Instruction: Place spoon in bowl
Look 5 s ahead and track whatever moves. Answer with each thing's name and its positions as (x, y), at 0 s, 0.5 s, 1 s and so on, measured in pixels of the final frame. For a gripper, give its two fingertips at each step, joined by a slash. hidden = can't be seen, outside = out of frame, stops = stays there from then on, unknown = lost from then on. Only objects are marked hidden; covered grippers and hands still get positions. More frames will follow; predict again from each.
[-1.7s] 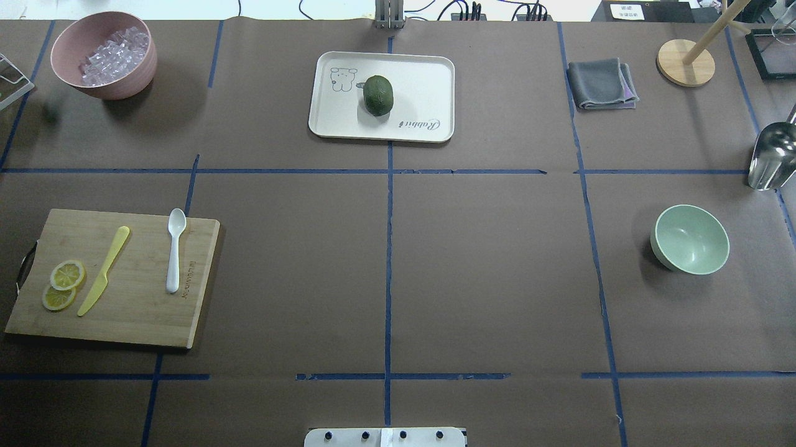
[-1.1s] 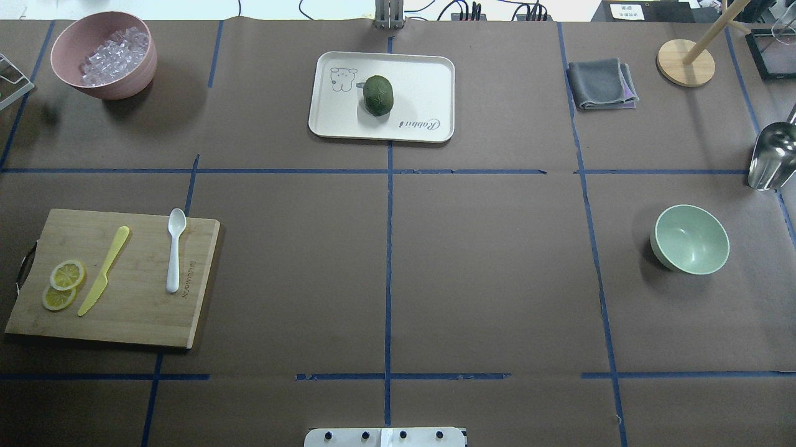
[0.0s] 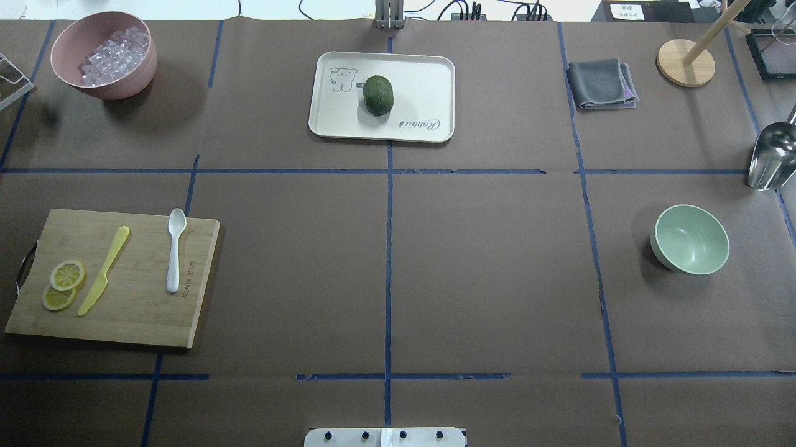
green bowl: (690, 240) (690, 240) (690, 240) (690, 240) (690, 240) (690, 240) (682, 227) (607, 212) (513, 203) (407, 230) (393, 252)
robot's right gripper: outside outside outside (721, 190)/(763, 194) (699, 225)/(739, 230) (700, 234)/(727, 237) (702, 231)/(703, 231) (658, 210)/(660, 210) (537, 211)/(539, 212) (439, 236)/(441, 236) (426, 260)/(428, 260)

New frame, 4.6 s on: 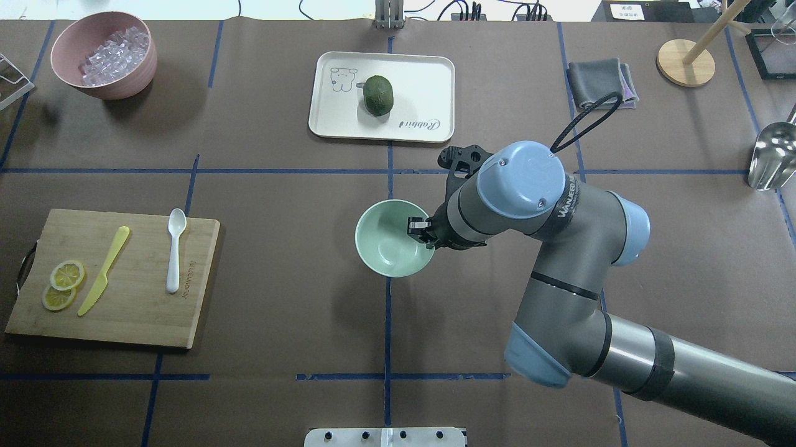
green bowl: (396, 238) (393, 255) (392, 262) stops
robot's left gripper: outside outside outside outside outside (69, 218)/(123, 217) (145, 232)/(193, 229) (150, 243)/(194, 241) (152, 246)/(191, 243) (159, 248)/(186, 246) (161, 252)/(168, 251)
robot's right gripper: (432, 243)/(434, 243) (426, 262)/(429, 262) (412, 260)/(436, 262) (419, 233)/(468, 239) (506, 185)/(560, 184) (619, 150)/(672, 142) (715, 151)/(766, 139) (732, 151)/(784, 140) stops

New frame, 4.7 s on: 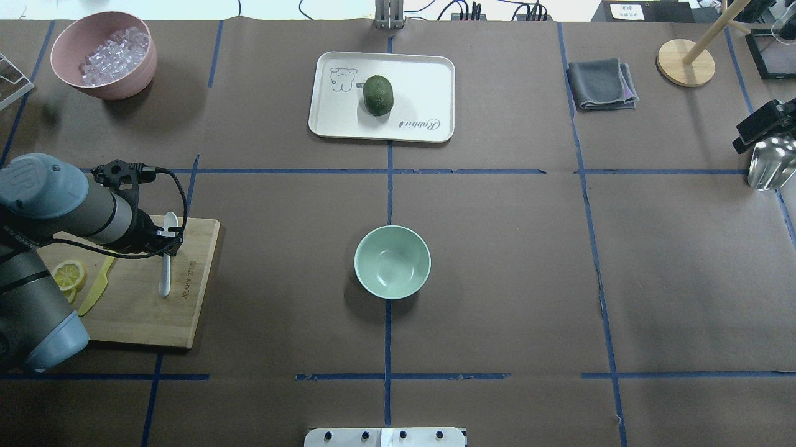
white spoon: (168, 252) (184, 246) (239, 246) (335, 259) (372, 269) (382, 278) (391, 284) (392, 278) stops
robot's left gripper: (163, 251)/(172, 250) (159, 252)/(167, 251) (230, 242)/(239, 241) (349, 257)/(357, 256) (375, 266)/(383, 265) (384, 275)/(392, 273) (372, 275)/(402, 270) (318, 248)/(370, 240) (164, 210)/(220, 214) outside/(54, 183) outside
robot's right gripper: (733, 151)/(784, 139) (733, 152)/(785, 141) (756, 167)/outside (793, 180)/outside (793, 181)/outside (792, 181)/outside (792, 180)/outside outside outside outside outside

